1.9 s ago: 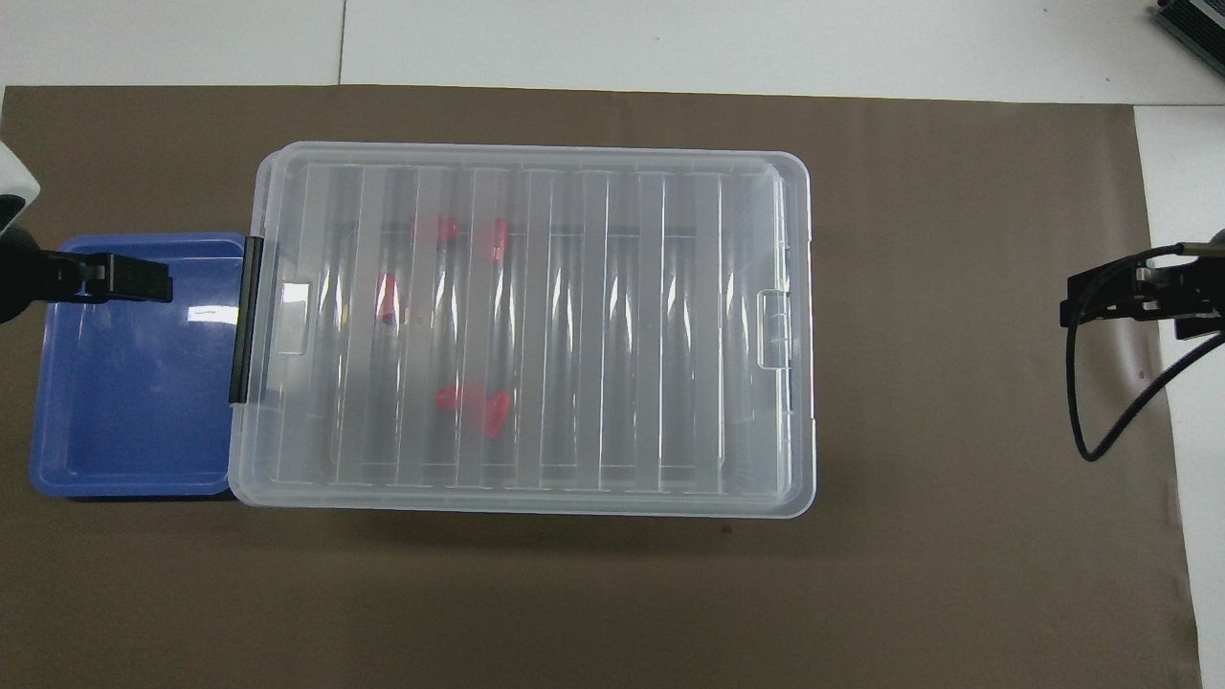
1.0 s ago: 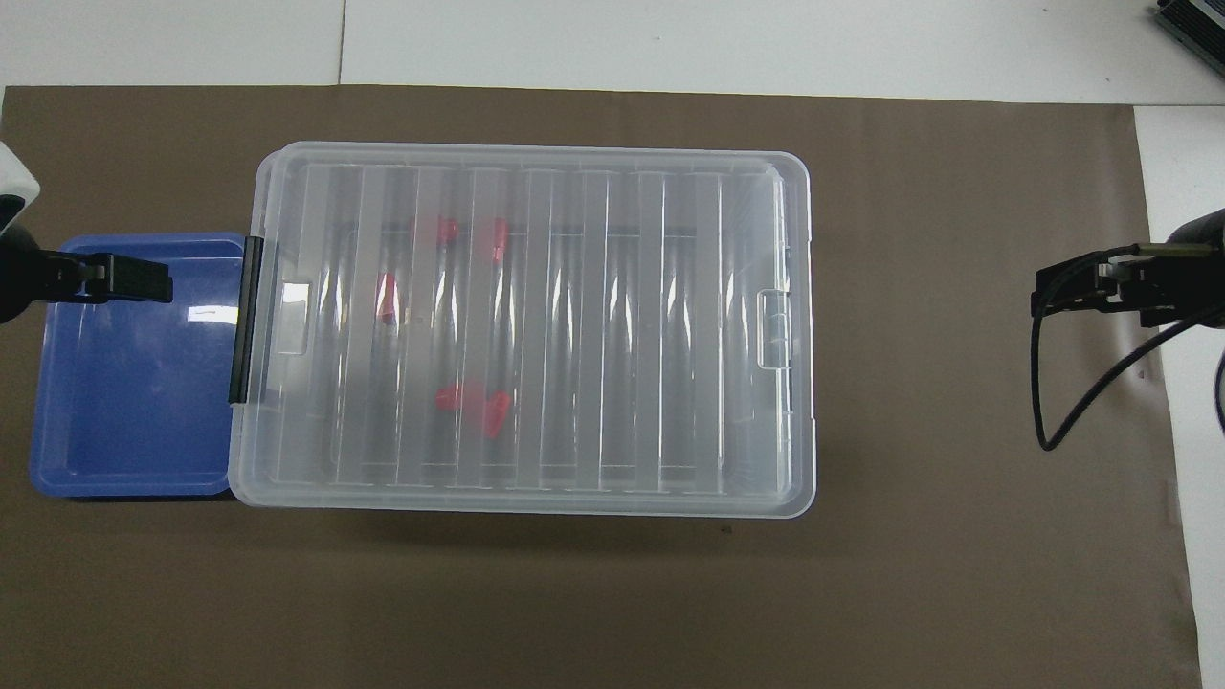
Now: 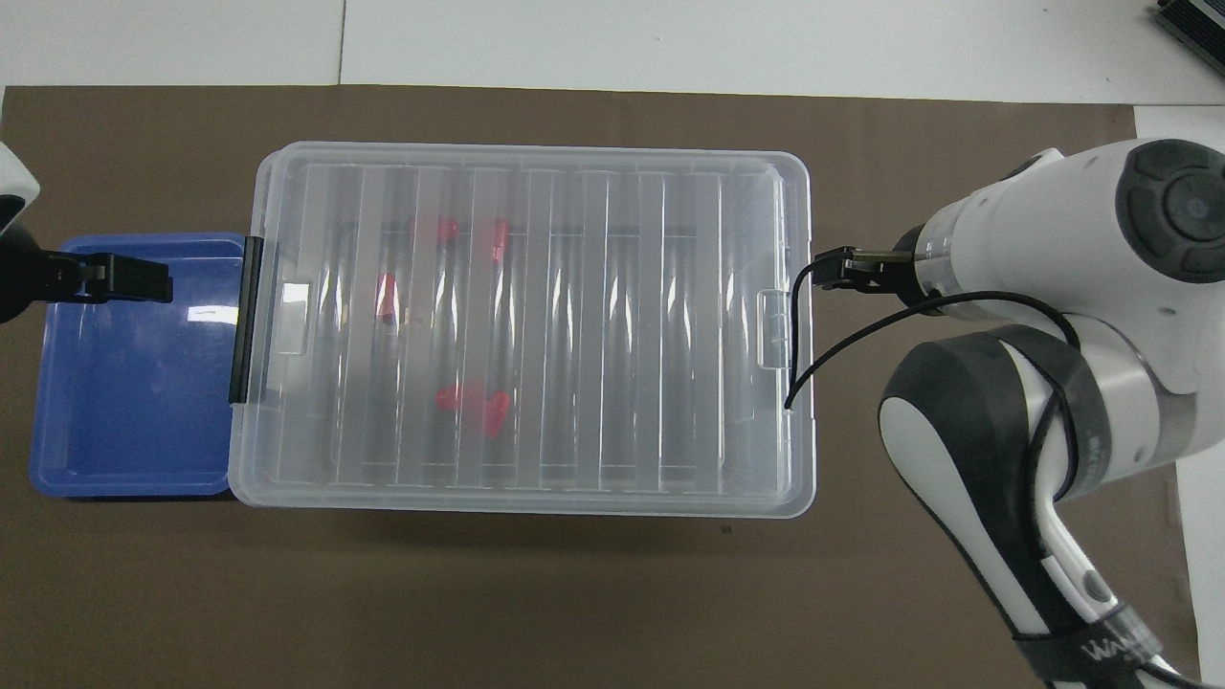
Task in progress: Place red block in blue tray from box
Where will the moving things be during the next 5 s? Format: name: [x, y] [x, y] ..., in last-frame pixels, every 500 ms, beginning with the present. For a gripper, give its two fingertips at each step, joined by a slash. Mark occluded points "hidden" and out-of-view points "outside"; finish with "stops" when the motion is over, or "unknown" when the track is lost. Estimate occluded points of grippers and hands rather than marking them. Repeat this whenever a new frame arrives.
clear plastic box lid: [530, 329] [530, 329] [532, 329] [557, 329] [606, 330] [681, 332] [727, 333] [736, 335] stops
robot's left gripper: [159, 286]/[51, 288] [159, 286]/[51, 288] [159, 286]/[51, 288] [159, 286]/[51, 288] [159, 286]/[51, 288] [177, 287]/[70, 297] [262, 278]/[166, 311] [362, 284]/[277, 307] [403, 276]/[327, 291] [421, 301]/[352, 310] [411, 298]/[344, 305]
robot's right gripper: [913, 288]/[832, 279] [855, 285]/[779, 281] [868, 296]/[793, 290] [892, 297]/[814, 293] [941, 300]/[863, 301] [1019, 299]/[942, 306] [1061, 307]/[986, 322] [1068, 308]/[994, 327] [1078, 297]/[994, 311] [1113, 336]/[1014, 335] [1150, 328]/[1042, 326]

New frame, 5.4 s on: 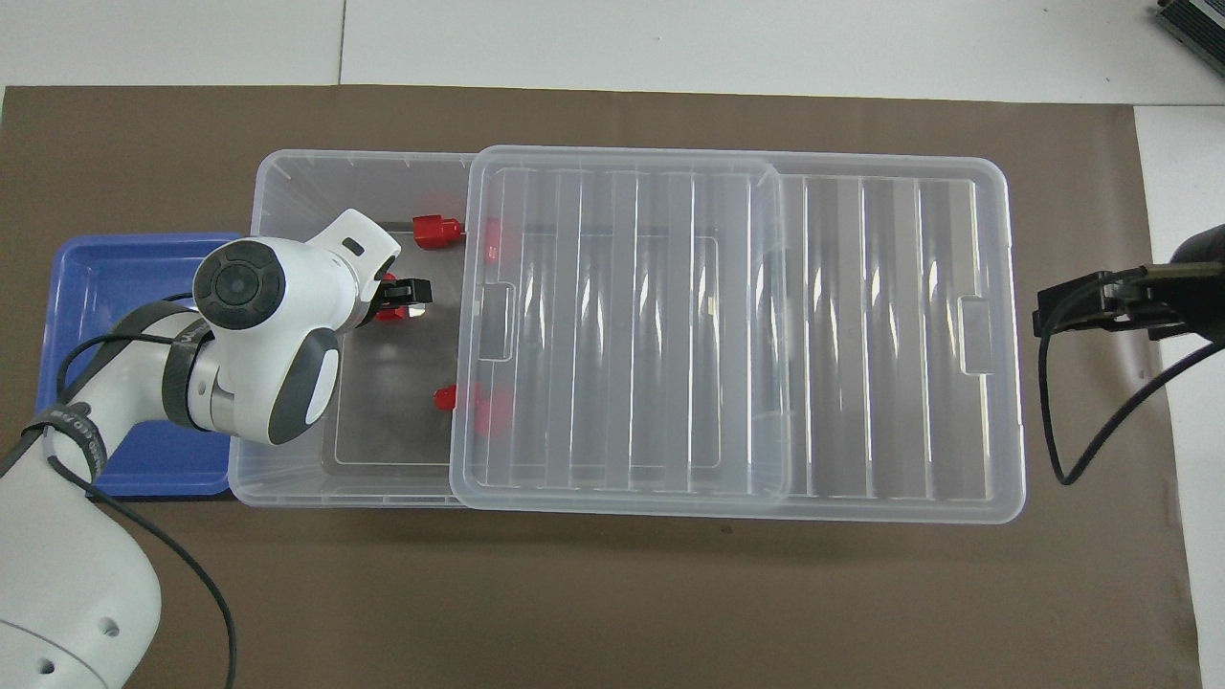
clear plastic box lid: [737, 335] [737, 335] [737, 335] [737, 335] [737, 335] [737, 335] [737, 335] [737, 335] [737, 335] [734, 335] [701, 333]
red block: [389, 299] [387, 300] [383, 302] [348, 301] [303, 295] [183, 283] [136, 282] [116, 293] [148, 322] [170, 336] [170, 337]
robot's left gripper: [412, 292]/[346, 299] [401, 294]/[368, 298] [395, 300]/[371, 303] [363, 296]/[335, 299] [321, 288]/[289, 293] [206, 277]/[171, 278] [77, 280]/[43, 276] [130, 296]/[101, 293] [162, 328]/[135, 325] [181, 336]/[156, 335] [197, 334]/[141, 333]
robot's right gripper: [1149, 326]/[1042, 324] [1151, 332]/[1044, 329] [1152, 332]/[1045, 329] [1152, 333]/[1045, 329] [1153, 327]/[1048, 323] [1113, 312]/[1070, 307] [1089, 299]/[1088, 299] [1065, 294]/[1064, 294] [1048, 299]/[1047, 299] [1019, 305]/[1018, 305] [983, 313]/[982, 313]

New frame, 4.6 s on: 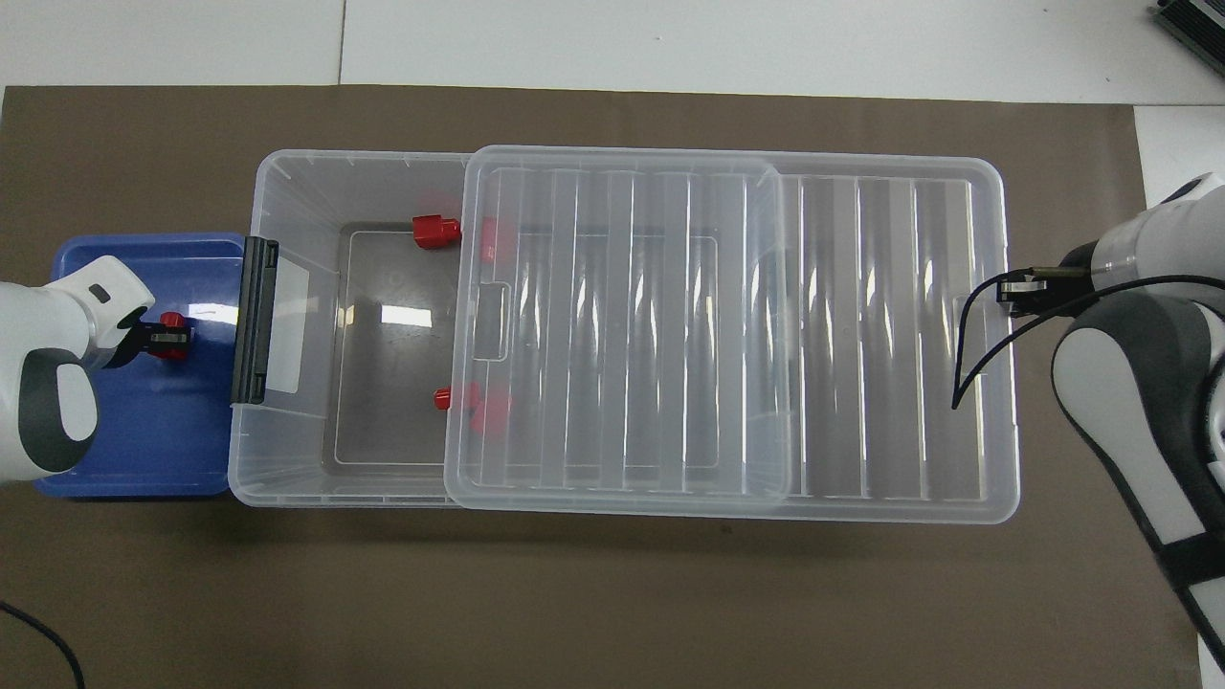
clear plastic box lid: [731, 335] [689, 333] [637, 331] [595, 331] [558, 329] [536, 329] stops
robot's left gripper: [182, 336]/[156, 335] [198, 331]/[128, 329] [157, 293]/[73, 287] [213, 278]/[122, 282] [246, 291]/[153, 292] [252, 310]/[155, 317] [239, 311]/[142, 321] [218, 310]/[120, 324] stops
robot's right gripper: [1010, 306]/[1009, 306] [968, 316]/[968, 316] [921, 333]/[920, 333] [879, 345]/[878, 346] [844, 357]/[843, 358] [824, 366]/[824, 366] [820, 373]/[819, 373] [826, 371]/[825, 372] [956, 337]/[894, 343] [1082, 301]/[990, 298] [1155, 297]/[1049, 296]

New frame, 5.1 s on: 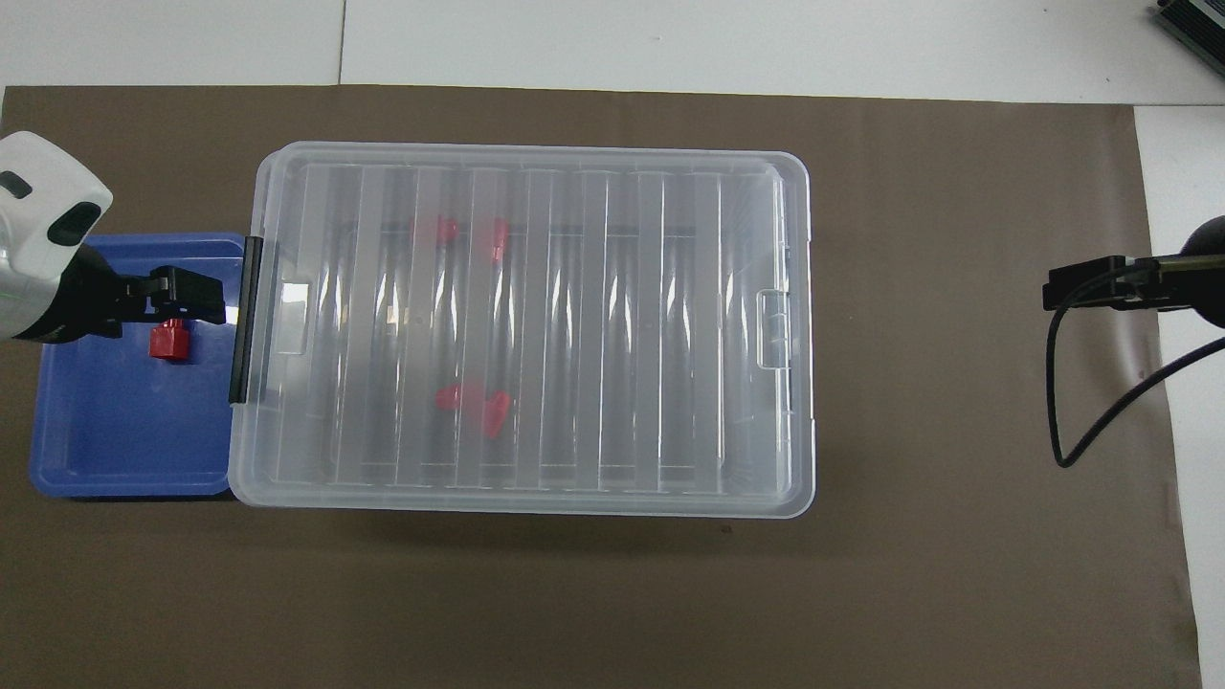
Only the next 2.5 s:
robot's right gripper: [1160, 298]/[1052, 297] [1172, 319]/[1062, 316] [1173, 326]/[1063, 320] stops

